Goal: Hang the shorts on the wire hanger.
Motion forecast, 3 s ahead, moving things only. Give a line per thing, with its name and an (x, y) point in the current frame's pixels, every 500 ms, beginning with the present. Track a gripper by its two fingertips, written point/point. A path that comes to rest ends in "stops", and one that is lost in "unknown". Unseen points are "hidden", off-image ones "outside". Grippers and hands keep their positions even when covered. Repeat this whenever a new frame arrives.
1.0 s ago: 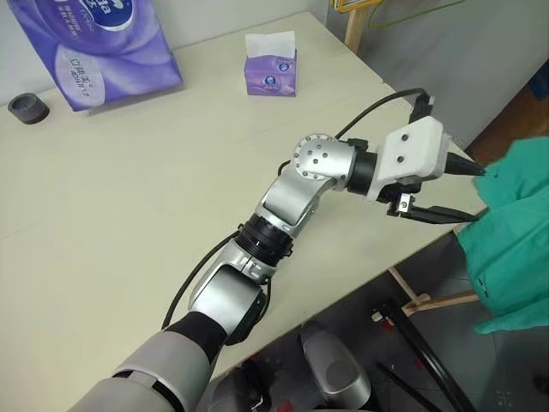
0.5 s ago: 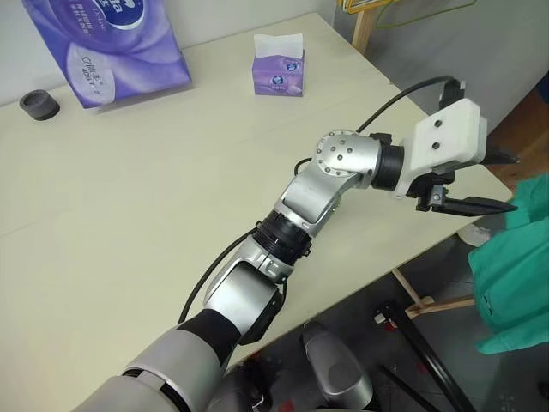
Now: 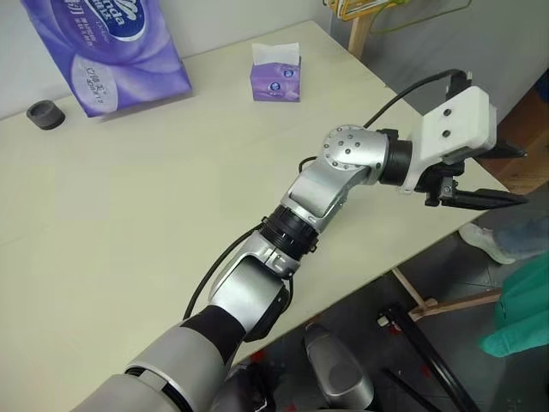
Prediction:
green shorts: (526, 309) (519, 282) (518, 290) (521, 289) (529, 316) hidden (543, 400)
left gripper: (527, 154)/(528, 200) (535, 147)/(538, 195) (541, 157)/(539, 206) (532, 172)/(528, 220) (465, 167)/(468, 208) (288, 164)/(315, 177) (197, 185)/(229, 187)
right gripper: outside outside outside outside outside (397, 174)/(433, 167) (366, 182)/(395, 177)

